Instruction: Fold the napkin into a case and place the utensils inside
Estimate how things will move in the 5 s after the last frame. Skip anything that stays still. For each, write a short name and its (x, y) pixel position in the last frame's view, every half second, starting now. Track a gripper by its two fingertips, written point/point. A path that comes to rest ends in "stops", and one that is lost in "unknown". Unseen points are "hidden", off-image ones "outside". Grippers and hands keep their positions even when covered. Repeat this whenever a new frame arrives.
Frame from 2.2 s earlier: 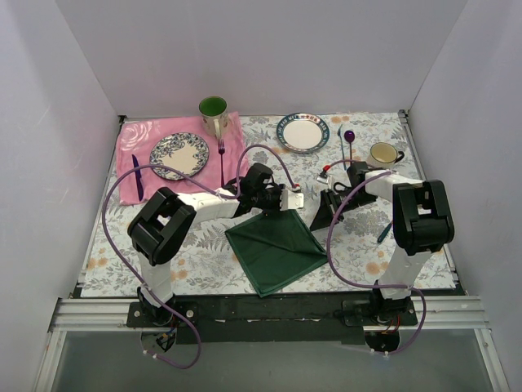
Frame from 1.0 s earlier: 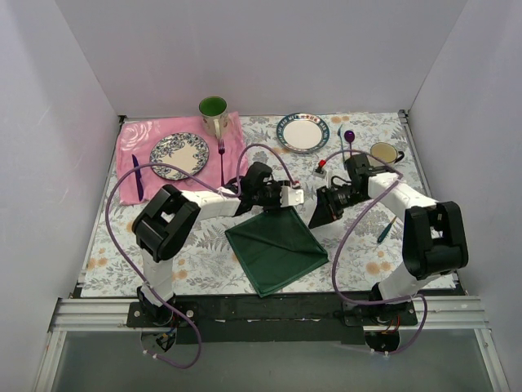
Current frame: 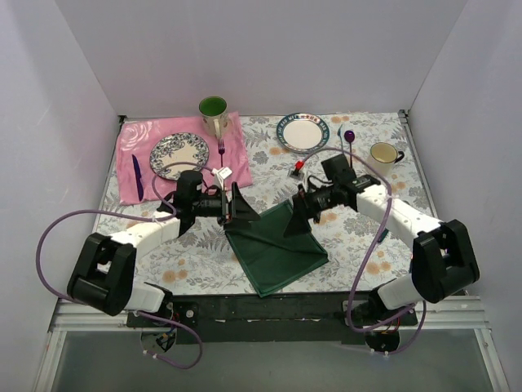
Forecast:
robot's left gripper: (252, 225)/(261, 217) (265, 229)/(274, 218) (265, 234)/(275, 223) (261, 234)/(271, 223) (261, 234)/(271, 223) (260, 225)/(269, 218) (254, 230)/(266, 219) (252, 216)/(264, 210) (243, 206)/(255, 207) (244, 210)/(250, 211) (245, 208)/(252, 212)
robot's right gripper: (283, 233)/(288, 222) (277, 248)/(283, 243) (284, 256)/(290, 252) (292, 258)/(294, 255) (300, 255)/(302, 260) (300, 254)/(304, 258) (300, 253)/(304, 259) (289, 250)/(292, 249) (290, 209)/(290, 209) (294, 243)/(294, 243) (288, 228)/(289, 226)

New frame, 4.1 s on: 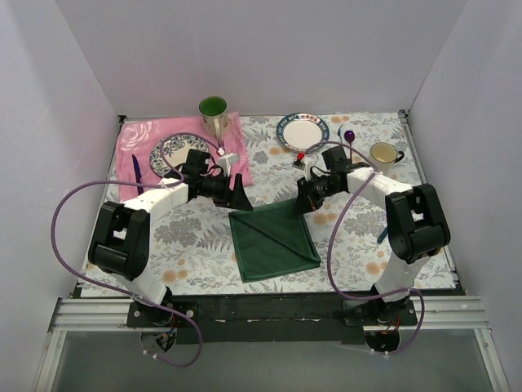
robot's left gripper: (242, 207)/(253, 209) (244, 210)/(250, 211) (250, 200)/(258, 207) (282, 198)/(285, 209) (289, 205)/(290, 212) (290, 208)/(290, 211) (289, 210)/(289, 212) (289, 206)/(289, 208) (289, 207)/(289, 208) (289, 204)/(289, 211) (248, 187)/(251, 205)
robot's right gripper: (292, 214)/(292, 214) (292, 249)/(292, 249) (294, 207)/(297, 204) (306, 200)/(317, 198) (306, 205)/(317, 205) (302, 203)/(313, 202) (295, 203)/(302, 201) (291, 206)/(296, 205) (290, 209)/(294, 209) (291, 213)/(291, 213) (287, 209)/(287, 209)

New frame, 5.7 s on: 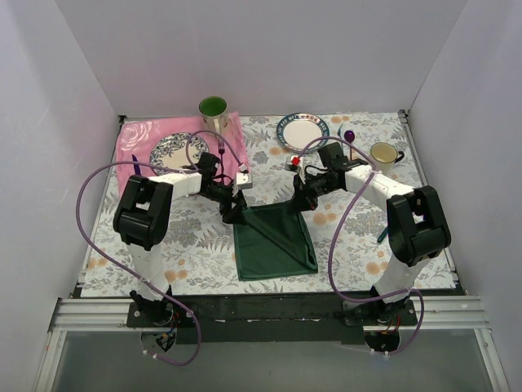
dark green napkin: (274, 242) (274, 241) (276, 238) (281, 222) (286, 191) (288, 192) (286, 213) (284, 226) (281, 233) stops
robot's left gripper: (247, 207)/(247, 223) (248, 205)/(249, 218) (244, 214)/(244, 216) (246, 184)/(246, 185) (253, 142)/(253, 144) (251, 196)/(251, 198) (246, 226)/(246, 227) (243, 241)/(243, 243) (240, 244)/(238, 254) (246, 229)/(245, 250) (270, 227)/(273, 245)
robot's right gripper: (287, 210)/(287, 210) (286, 210)/(286, 210) (287, 209)/(287, 209) (298, 182)/(298, 182) (310, 147)/(310, 147) (307, 210)/(307, 210) (301, 242)/(301, 242) (296, 262)/(296, 262) (299, 277)/(290, 266) (294, 250)/(293, 227) (318, 213)/(331, 212)

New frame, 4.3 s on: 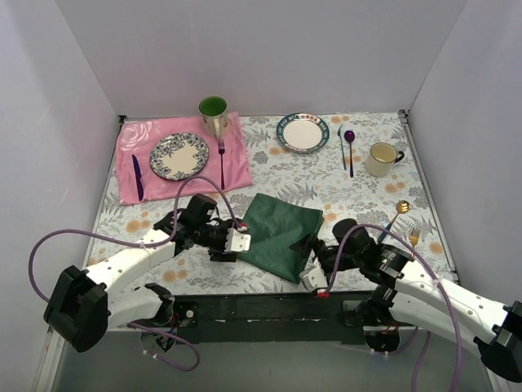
dark green napkin: (280, 237) (280, 237) (280, 237) (280, 237) (280, 237) (279, 235) (273, 235) (268, 235) stops
robot's left gripper: (241, 236)/(238, 257) (255, 222)/(258, 240) (290, 238)/(292, 257) (297, 246)/(299, 264) (293, 259)/(293, 269) (293, 261)/(293, 271) (273, 242)/(275, 252) (254, 256)/(256, 266) stops
robot's right gripper: (300, 272)/(289, 248) (315, 209)/(326, 203) (317, 213)/(331, 220) (313, 216)/(326, 224) (317, 220)/(319, 222) (317, 217)/(317, 217) (311, 213)/(311, 213) (305, 212)/(305, 212) (304, 202)/(312, 203) (302, 199)/(310, 201) (300, 204)/(304, 205)

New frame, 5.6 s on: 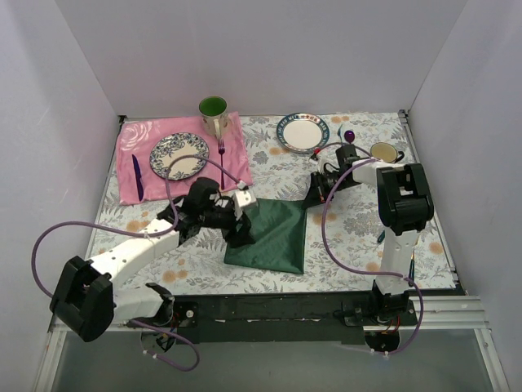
dark green napkin: (268, 234) (263, 239) (261, 240) (257, 246) (257, 247) (257, 248) (256, 248) (257, 250) (261, 254) stops
robot's left gripper: (251, 224)/(257, 241) (226, 196)/(238, 209) (226, 188)/(234, 208) (230, 189)/(233, 210) (236, 198)/(236, 216) (236, 203)/(234, 225) (236, 207)/(235, 216) (234, 211)/(234, 215) (233, 225)/(232, 227) (234, 233)/(234, 235) (235, 235)/(234, 239)
robot's right gripper: (302, 207)/(302, 207) (292, 209)/(292, 209) (287, 212)/(287, 212) (283, 230)/(283, 230) (283, 234)/(283, 234) (283, 234)/(283, 234) (284, 237)/(284, 237) (286, 239)/(286, 239) (291, 248)/(291, 248) (293, 253)/(293, 253) (297, 259)/(291, 252)

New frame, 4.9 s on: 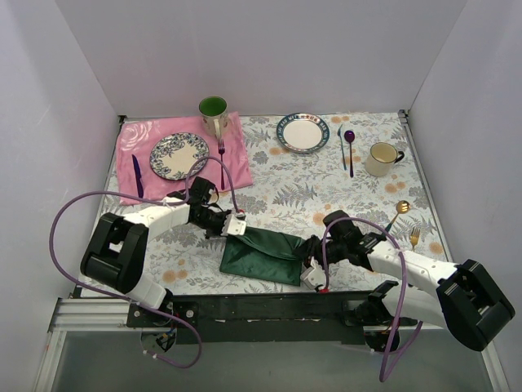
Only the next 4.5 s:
robot's left gripper: (234, 235)/(234, 238) (235, 236)/(233, 242) (235, 238)/(234, 243) (235, 239)/(233, 243) (235, 239)/(234, 244) (234, 236)/(232, 248) (236, 250)/(235, 266) (236, 254)/(235, 268) (235, 257)/(235, 264) (233, 262)/(231, 273)
robot's right gripper: (295, 256)/(293, 253) (301, 258)/(292, 245) (290, 238)/(290, 229) (291, 246)/(292, 239) (293, 247)/(293, 247) (294, 252)/(294, 252) (293, 253)/(293, 253) (293, 264)/(293, 248) (292, 258)/(292, 251) (293, 252)/(293, 251)

